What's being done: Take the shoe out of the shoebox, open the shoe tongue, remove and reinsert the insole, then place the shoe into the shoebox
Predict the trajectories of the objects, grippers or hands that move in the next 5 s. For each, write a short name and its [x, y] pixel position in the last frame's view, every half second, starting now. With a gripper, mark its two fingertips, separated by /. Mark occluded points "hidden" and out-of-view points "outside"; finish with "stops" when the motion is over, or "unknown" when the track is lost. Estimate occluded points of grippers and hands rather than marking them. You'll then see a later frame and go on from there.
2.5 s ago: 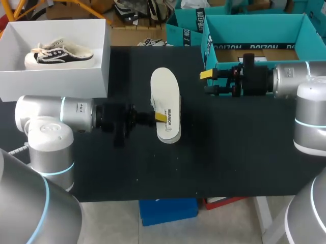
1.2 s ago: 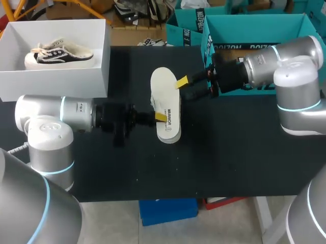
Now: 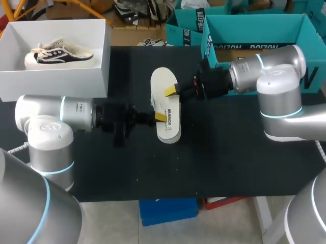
robot's left gripper: [166, 120]/[166, 120] [166, 114]/[165, 119] [169, 104]/[156, 120] [176, 105]/[154, 116] [183, 101]/[156, 108] [184, 103]/[154, 107] [186, 101]/[156, 104] [183, 85]/[153, 88] [179, 71]/[150, 76] [175, 61]/[147, 66] [175, 53]/[147, 58]

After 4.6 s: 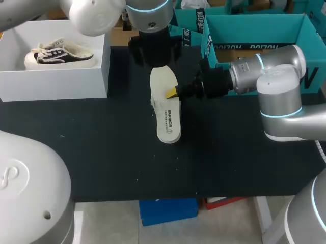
robot's left gripper: [174, 60]/[146, 65] [175, 52]/[147, 57] [177, 60]/[149, 65] [181, 76]/[152, 81] [181, 98]/[151, 102] [184, 114]/[154, 118] [176, 109]/[148, 117] [153, 106]/[131, 118] [144, 103]/[133, 120] [136, 102]/[139, 120] [140, 102]/[145, 118]

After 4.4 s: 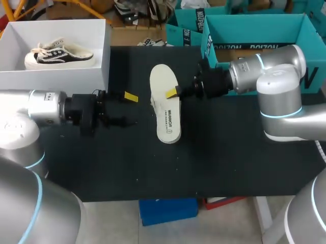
white insole: [166, 102] [166, 102] [166, 102] [166, 102] [166, 102] [164, 106] [159, 113] [148, 128] [142, 136] [142, 139] [150, 137]
robot's left gripper: [137, 101]/[138, 120] [139, 104]/[144, 119] [146, 96]/[150, 113] [153, 94]/[155, 104] [159, 93]/[160, 101] [161, 98]/[161, 98] [155, 107]/[155, 108] [143, 124]/[143, 125] [137, 128]/[137, 129] [139, 132]/[138, 133] [149, 129]/[148, 130]
robot's right gripper: [165, 96]/[165, 97] [165, 96]/[165, 97] [165, 96]/[165, 97] [165, 96]/[165, 97] [165, 96]/[165, 97] [166, 95]/[166, 96] [172, 93]/[180, 103] [188, 97]/[201, 111] [201, 103]/[217, 118] [208, 108]/[225, 123] [209, 108]/[226, 124]

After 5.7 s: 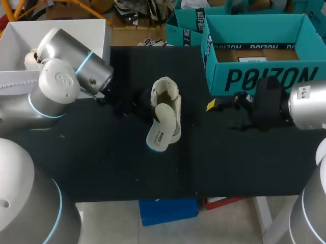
white insole: [162, 128] [165, 121] [167, 117] [169, 119] [169, 117] [169, 116] [169, 115] [170, 114] [170, 113] stops
robot's left gripper: [160, 121]/[159, 122] [163, 114]/[162, 115] [165, 109]/[164, 110] [170, 110]/[165, 116] [168, 119]/[163, 123] [167, 118]/[167, 119] [166, 116]/[165, 116] [166, 113]/[166, 113] [171, 110]/[166, 115] [170, 121]/[167, 123] [169, 121]/[168, 122]

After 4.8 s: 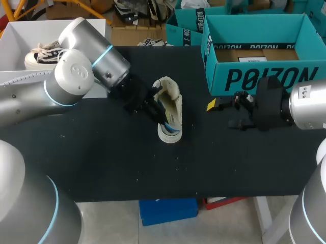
robot's left gripper: [169, 123]/[168, 123] [168, 119]/[168, 119] [168, 116]/[167, 117] [170, 121]/[167, 122] [172, 104]/[162, 112] [164, 120]/[164, 120] [165, 125]/[165, 125] [168, 120]/[168, 120] [171, 126]/[171, 126] [173, 129]/[173, 129] [174, 114]/[174, 114]

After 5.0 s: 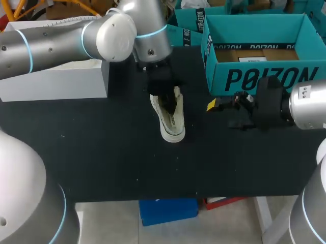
robot's left gripper: [174, 114]/[174, 114] [160, 100]/[160, 100] [151, 96]/[150, 97] [148, 92]/[148, 92] [142, 87]/[142, 87] [146, 81]/[146, 81] [159, 80]/[159, 80] [165, 87]/[165, 87] [159, 94]/[159, 94] [160, 84]/[160, 84] [167, 95]/[167, 95]

